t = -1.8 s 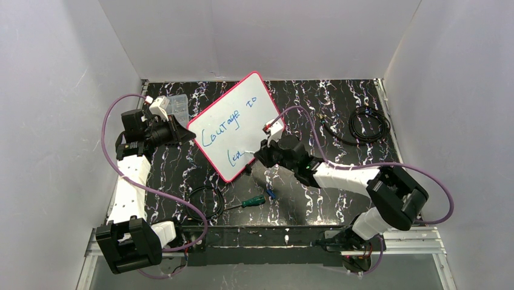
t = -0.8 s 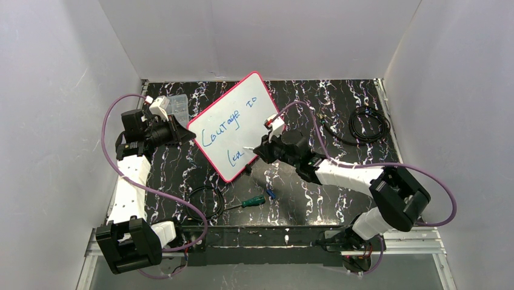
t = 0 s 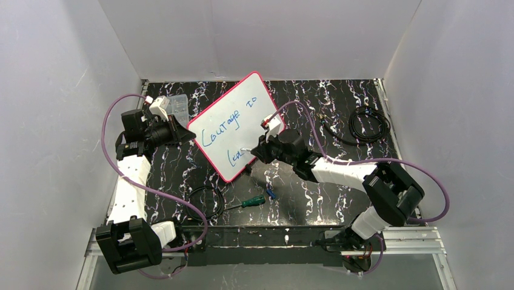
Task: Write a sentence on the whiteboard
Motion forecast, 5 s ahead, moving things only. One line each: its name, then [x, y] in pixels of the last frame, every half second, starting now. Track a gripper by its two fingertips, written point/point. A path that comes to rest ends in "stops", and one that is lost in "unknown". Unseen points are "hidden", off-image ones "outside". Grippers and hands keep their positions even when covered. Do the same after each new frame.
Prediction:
white marker pen: [253, 151] [253, 153] [254, 152] [254, 149] [255, 148] [258, 153] [261, 147] [255, 145] [254, 147] [253, 144] [252, 140]
robot's right gripper: [252, 150]/[253, 149] [253, 152]/[253, 151] [254, 150]/[255, 150] [252, 140]/[253, 139] [255, 147]/[255, 146] [257, 151]/[258, 151] [261, 145]/[261, 145] [255, 143]/[255, 143] [253, 146]/[254, 145] [253, 143]/[254, 143] [252, 138]/[253, 138]

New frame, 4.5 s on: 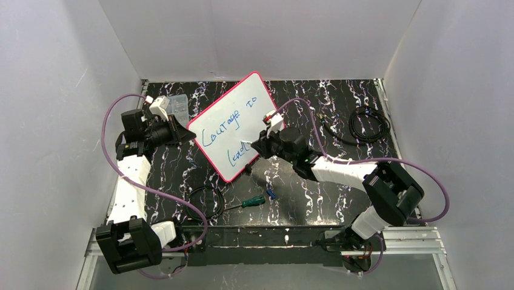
white marker pen: [253, 144] [252, 139] [258, 139] [263, 139] stops
robot's right gripper: [253, 143]/[253, 142] [252, 138]/[253, 138] [256, 137]/[257, 136] [263, 137]/[263, 137] stops

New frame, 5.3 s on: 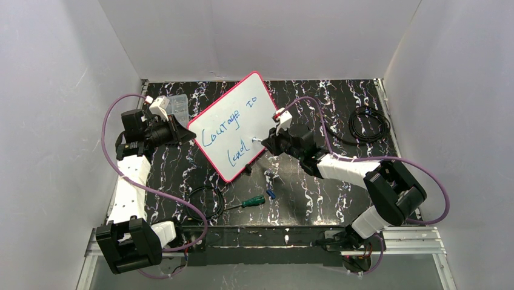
white marker pen: [263, 142] [264, 143] [266, 141] [266, 140] [267, 141] [268, 142] [267, 139] [267, 136] [269, 137] [272, 138] [275, 138]
robot's right gripper: [263, 141]/[263, 140] [264, 141]/[265, 141] [266, 138]/[267, 138] [265, 139]/[266, 138] [265, 138]/[266, 137] [267, 142]/[268, 141] [265, 136]/[266, 136] [266, 134]/[267, 134] [268, 136]/[269, 135] [270, 137]/[271, 137] [274, 137]/[275, 136]

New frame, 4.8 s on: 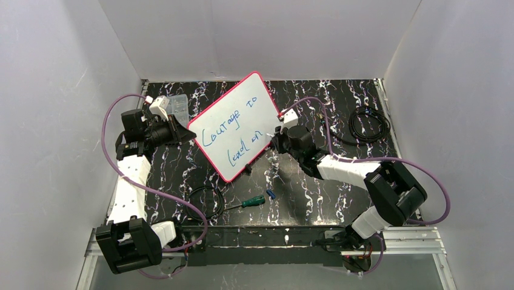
white marker pen: [275, 138] [275, 138] [280, 143] [287, 151] [294, 160] [298, 170] [304, 173] [325, 162] [328, 161] stops
robot's left gripper: [194, 134]/[196, 134] [194, 134]/[196, 134] [194, 134]/[196, 134] [190, 135]/[199, 135] [170, 135]/[190, 134] [219, 134]/[234, 148] [263, 195]/[266, 211] [271, 198]/[273, 212] [273, 194]/[275, 205] [271, 192]/[274, 200] [266, 193]/[272, 202]
robot's right gripper: [274, 137]/[275, 137] [274, 136]/[275, 136] [275, 136]/[275, 136] [292, 129]/[293, 129] [303, 141]/[304, 141] [295, 170]/[296, 169] [306, 171]/[307, 171] [326, 160]/[327, 160] stops

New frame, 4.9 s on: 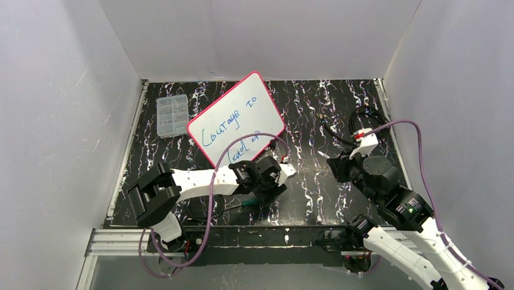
white marker pen: [328, 159] [329, 159] [330, 158] [330, 158] [325, 158] [317, 160] [299, 165] [283, 170] [280, 174] [276, 179] [276, 179]
robot's left gripper: [267, 193]/[273, 201] [266, 193]/[271, 202] [267, 193]/[270, 199] [267, 189]/[269, 192] [268, 190]/[269, 191] [260, 170]/[262, 172] [253, 179]/[253, 181] [255, 188]/[256, 190] stops
robot's right gripper: [329, 159]/[330, 158] [329, 158]/[330, 158] [330, 159]/[331, 158] [331, 158]/[332, 158] [331, 158]/[332, 157] [316, 159]/[317, 159] [296, 160]/[297, 159] [281, 168]/[281, 168] [279, 174]/[279, 174] stops

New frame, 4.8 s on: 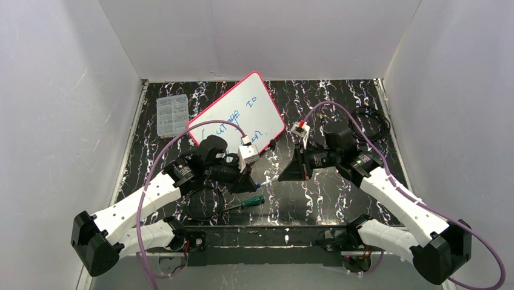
white marker pen: [276, 179] [275, 179] [275, 179] [272, 181] [270, 182] [269, 182] [272, 180] [276, 177] [288, 161] [303, 151] [312, 147]
small blue marker cap: [256, 186] [256, 186] [256, 187] [255, 187] [254, 188] [253, 188] [253, 188] [255, 189] [256, 174] [260, 173] [264, 177]
robot's left gripper: [256, 187]/[257, 189] [256, 187]/[257, 189] [256, 188]/[257, 190] [255, 189]/[256, 191] [253, 191]/[254, 193] [253, 190]/[253, 192] [252, 189]/[253, 191] [254, 190]/[255, 192] [257, 173]/[258, 173] [262, 161]/[263, 160] [264, 182]/[266, 181]
robot's right gripper: [278, 177]/[278, 177] [278, 179]/[278, 178] [277, 178]/[277, 178] [275, 179]/[275, 179] [274, 181]/[274, 180] [273, 180]/[273, 180] [274, 180]/[274, 179] [278, 177]/[278, 176] [294, 156]/[294, 155] [304, 150]/[304, 149] [317, 147]/[318, 147]

